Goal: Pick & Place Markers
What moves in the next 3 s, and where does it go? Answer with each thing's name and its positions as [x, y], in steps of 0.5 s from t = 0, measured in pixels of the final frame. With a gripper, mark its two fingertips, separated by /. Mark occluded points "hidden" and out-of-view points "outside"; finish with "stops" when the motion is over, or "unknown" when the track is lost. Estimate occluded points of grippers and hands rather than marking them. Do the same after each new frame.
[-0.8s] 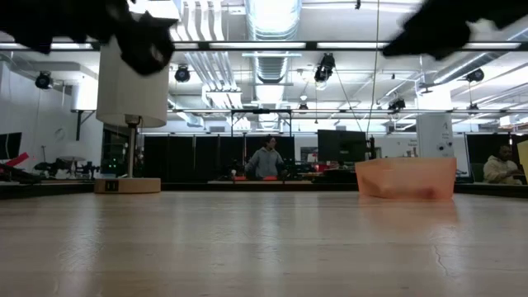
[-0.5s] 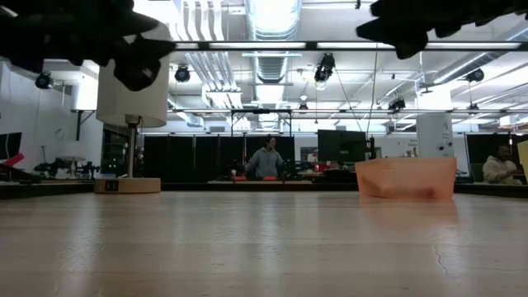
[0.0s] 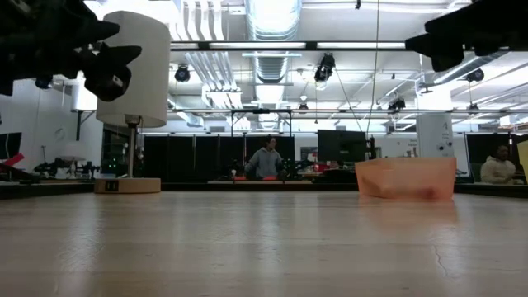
robot's right gripper: [423, 28]/[404, 43] [444, 35]/[426, 45] stops

